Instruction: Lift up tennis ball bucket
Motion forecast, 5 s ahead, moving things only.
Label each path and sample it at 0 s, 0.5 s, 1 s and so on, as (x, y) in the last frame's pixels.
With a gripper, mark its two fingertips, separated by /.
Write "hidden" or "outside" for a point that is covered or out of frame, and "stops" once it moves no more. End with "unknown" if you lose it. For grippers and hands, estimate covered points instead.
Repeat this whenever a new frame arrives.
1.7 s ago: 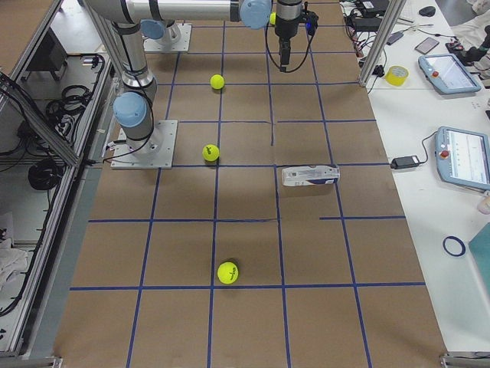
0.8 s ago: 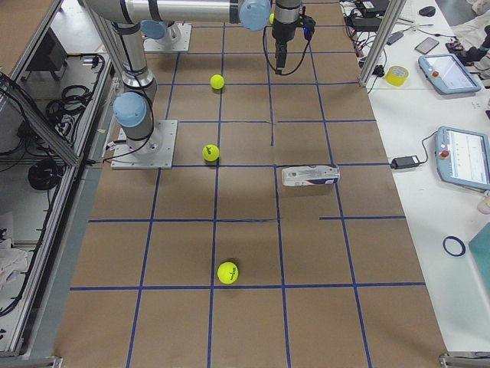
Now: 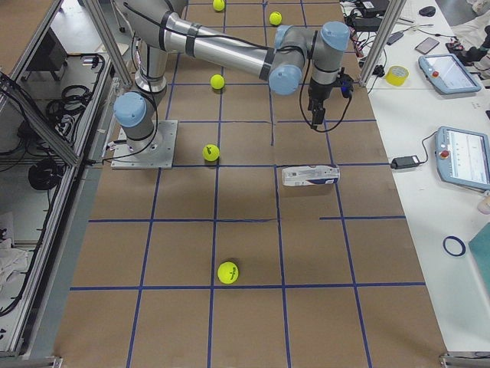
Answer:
clear tennis ball can with white label: (310, 176) (310, 176) (310, 176) (310, 176) (310, 176) (311, 177) (315, 158) (318, 130) (311, 105) (303, 86) (291, 73)
black robot gripper: (315, 130)/(315, 123) (322, 146)/(322, 137) (330, 162)/(329, 152) (337, 179)/(335, 167) (338, 180)/(336, 168) (338, 180)/(336, 169) (341, 156)/(338, 145) (341, 122)/(335, 113) (329, 92)/(320, 86) (317, 69)/(305, 65) (301, 55)/(289, 53)

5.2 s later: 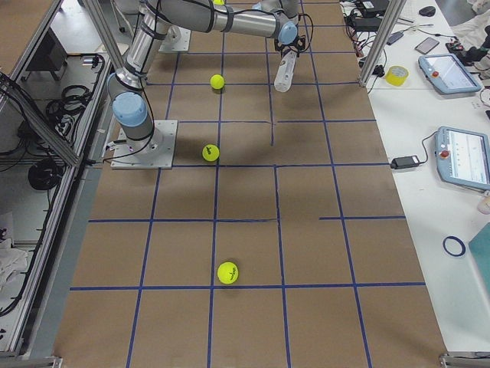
clear tennis ball can with white label: (286, 71) (279, 64) (277, 65) (276, 67) stops
black robot gripper: (296, 54)/(284, 51) (290, 47)/(277, 45) (289, 45)/(275, 43) (290, 45)/(275, 42) (290, 44)/(274, 42) (307, 49)/(290, 46) (317, 52)/(300, 49) (310, 51)/(291, 48) (303, 50)/(282, 46) (295, 52)/(280, 48) (290, 56)/(279, 50)

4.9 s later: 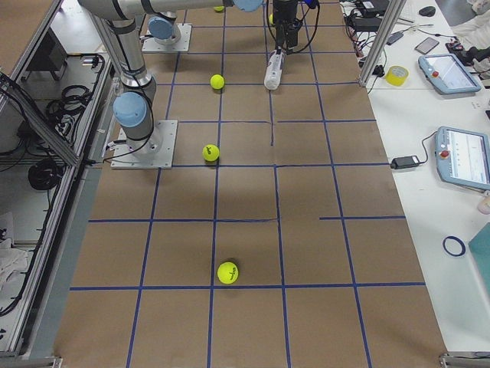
clear tennis ball can with white label: (274, 70) (275, 67) (279, 57) hidden hidden (293, 44) stops
black robot gripper: (289, 54)/(279, 50) (292, 61)/(281, 52) (294, 64)/(285, 52) (294, 65)/(286, 52) (294, 65)/(287, 53) (294, 65)/(288, 53) (294, 64)/(289, 52) (293, 62)/(289, 52) (290, 60)/(287, 51) (286, 58)/(285, 50) (284, 57)/(283, 49)

